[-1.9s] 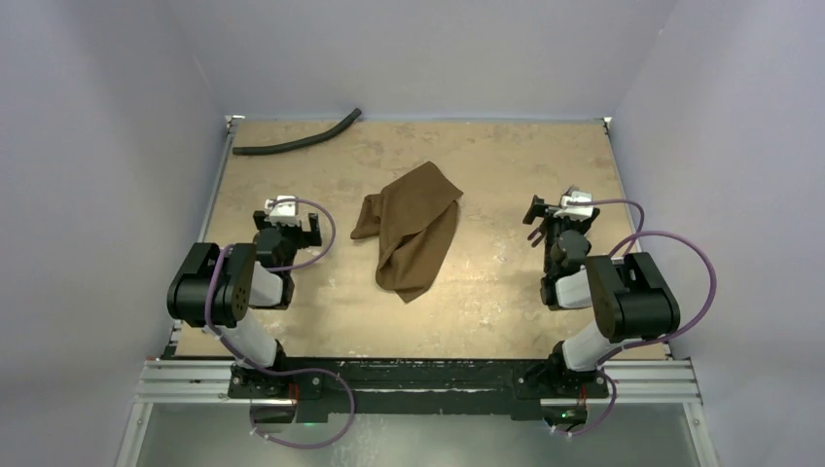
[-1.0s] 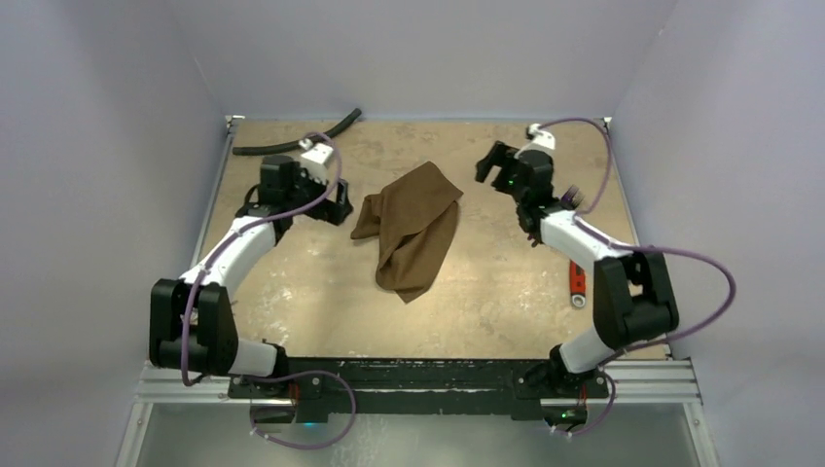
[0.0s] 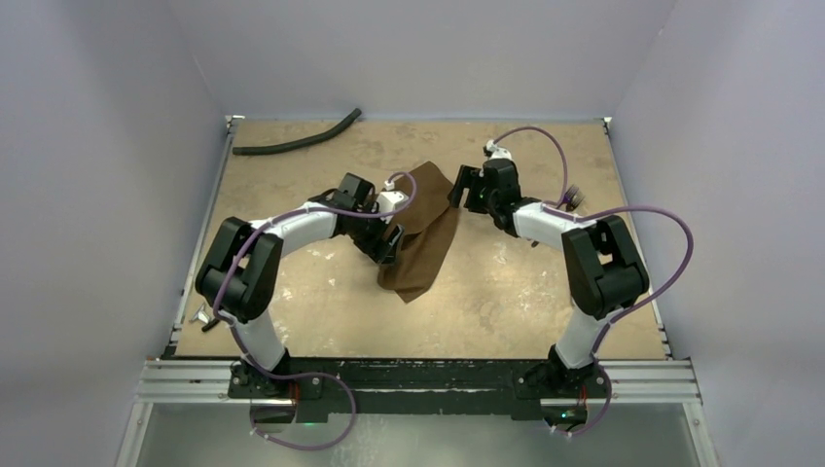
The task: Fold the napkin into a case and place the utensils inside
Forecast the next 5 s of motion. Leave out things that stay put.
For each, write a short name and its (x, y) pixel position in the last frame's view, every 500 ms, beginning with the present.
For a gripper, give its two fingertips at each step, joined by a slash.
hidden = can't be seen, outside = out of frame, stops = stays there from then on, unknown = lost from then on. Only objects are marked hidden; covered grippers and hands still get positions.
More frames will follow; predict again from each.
brown cloth napkin: (412, 226) (412, 226) (404, 207) (397, 210) (393, 211) (391, 212) (390, 213) (392, 167) (382, 157) (388, 209) (395, 218)
left gripper: (383, 227)/(400, 232) (385, 235)/(391, 237) (368, 190)/(373, 193) (355, 204)/(360, 206) (348, 204)/(353, 207) (347, 206)/(352, 209) (347, 204)/(352, 207) (343, 142)/(348, 144) (302, 112)/(307, 117) (321, 160)/(327, 165) (336, 175)/(341, 179)
right gripper: (452, 197)/(472, 209) (447, 191)/(467, 203) (440, 192)/(459, 205) (443, 197)/(450, 219) (429, 193)/(441, 211) (425, 201)/(438, 217) (424, 199)/(430, 206) (450, 143)/(453, 148) (457, 124)/(459, 130) (462, 149)/(464, 154) (452, 145)/(455, 150)

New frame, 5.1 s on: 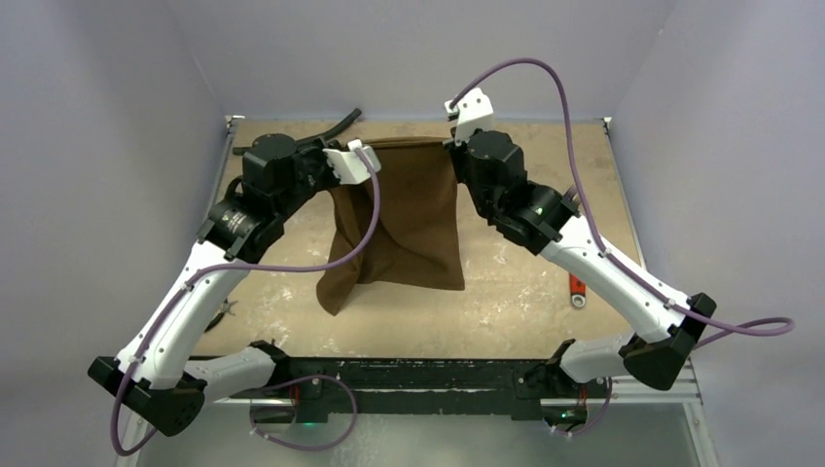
brown cloth napkin: (397, 217) (407, 213) (425, 219) stops
left gripper: (338, 175)/(343, 179) (361, 178)/(366, 182) (363, 170)/(367, 176) (359, 203)/(359, 223) (349, 248)/(346, 268) (348, 249)/(343, 265) (344, 266)/(341, 272) (340, 289)/(337, 294) (348, 296)/(343, 301) (357, 285)/(353, 290) (344, 264)/(341, 270)
right gripper: (450, 142)/(452, 147) (454, 134)/(458, 138) (469, 151)/(475, 152) (444, 164)/(496, 145) (442, 216)/(447, 251) (446, 245)/(442, 273) (446, 247)/(443, 276) (447, 244)/(444, 278) stops

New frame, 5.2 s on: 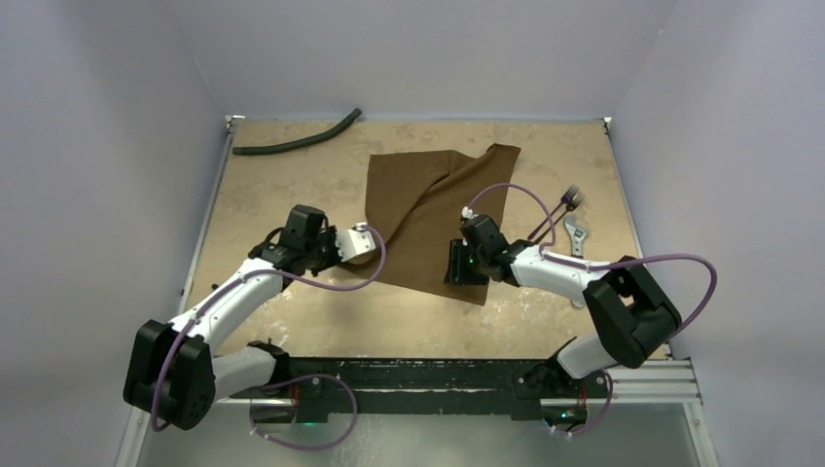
brown cloth napkin: (431, 223) (422, 225) (414, 226) stops
left gripper: (338, 257)/(335, 262) (335, 238)/(325, 253) (338, 216)/(321, 240) (363, 191)/(349, 214) (371, 176)/(361, 195) (360, 174)/(351, 186) (362, 183)/(352, 194) (367, 207)/(350, 225) (345, 232)/(323, 250) (334, 254)/(309, 271) (329, 277)/(307, 289)
right gripper: (452, 248)/(449, 283) (453, 249)/(449, 284) (454, 251)/(449, 285) (455, 253)/(450, 287) (458, 256)/(453, 289) (465, 259)/(460, 293) (473, 252)/(466, 288) (477, 242)/(467, 280) (483, 242)/(471, 280) (484, 243)/(473, 282) (484, 270)/(478, 308)

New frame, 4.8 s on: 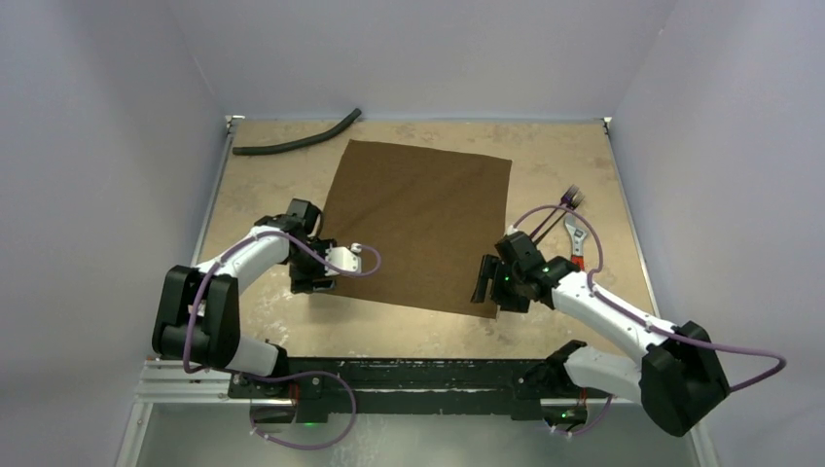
brown cloth napkin: (412, 228) (412, 227) (412, 225) (411, 227) (403, 235) (404, 221) (405, 212) stops
left gripper: (330, 277)/(307, 290) (324, 273)/(308, 283) (317, 266)/(310, 273) (312, 264)/(308, 269) (306, 273)/(303, 278) (322, 219)/(317, 223) (336, 190)/(331, 194) (343, 188)/(338, 192) (346, 184)/(340, 188) (349, 177)/(340, 185) (351, 183)/(333, 200)
right gripper: (486, 261)/(476, 301) (485, 277)/(481, 305) (487, 286)/(484, 298) (489, 285)/(486, 292) (490, 273)/(487, 279) (486, 224)/(488, 229) (481, 195)/(486, 200) (478, 190)/(483, 194) (478, 187)/(483, 191) (476, 184)/(481, 188) (483, 177)/(491, 182)

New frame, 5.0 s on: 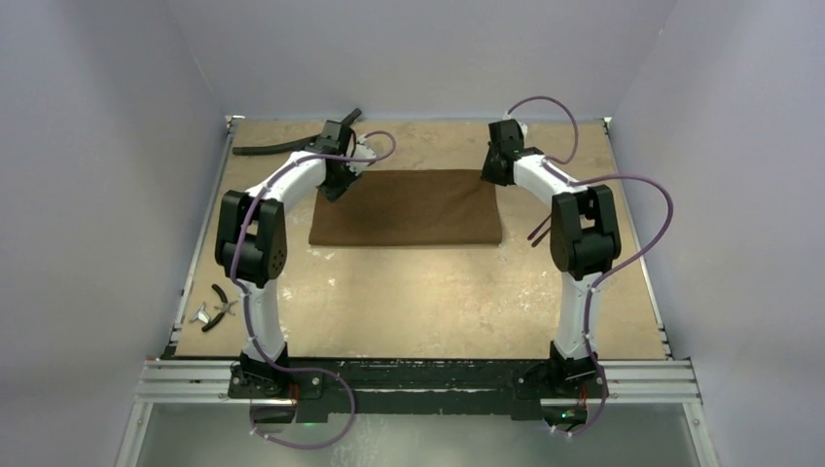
left gripper: (351, 183)/(333, 200) (348, 196)/(327, 214) (344, 169)/(324, 187) (377, 174)/(360, 193) (357, 177)/(340, 195) (346, 161)/(330, 181) (376, 215)/(368, 223) (380, 236)/(375, 239) (399, 223)/(394, 227) (412, 224)/(407, 228) (417, 229)/(413, 233)
right gripper: (483, 177)/(491, 182) (476, 180)/(483, 184) (473, 177)/(481, 181) (471, 177)/(478, 181) (470, 177)/(478, 181) (462, 172)/(480, 179) (457, 222)/(465, 226) (453, 237)/(458, 241) (450, 231)/(455, 234) (443, 227)/(448, 230) (443, 231)/(448, 235)

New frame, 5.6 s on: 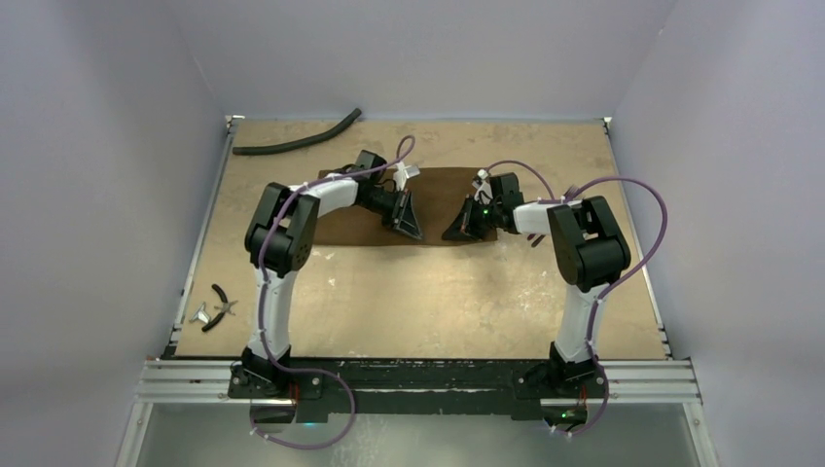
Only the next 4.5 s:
left gripper: (423, 235)/(419, 239) (427, 245)/(423, 249) (404, 245)/(401, 249) (368, 245)/(364, 249) (342, 239)/(338, 243) (317, 236)/(313, 240) (318, 216)/(312, 220) (321, 220)/(316, 224) (325, 223)/(319, 227) (327, 226)/(321, 230)
right gripper: (442, 236)/(447, 240) (443, 237)/(449, 241) (443, 239)/(449, 243) (443, 239)/(449, 243) (443, 239)/(449, 243) (444, 239)/(449, 243) (447, 239)/(452, 243) (462, 241)/(467, 245) (476, 243)/(481, 246) (486, 244)/(491, 248)

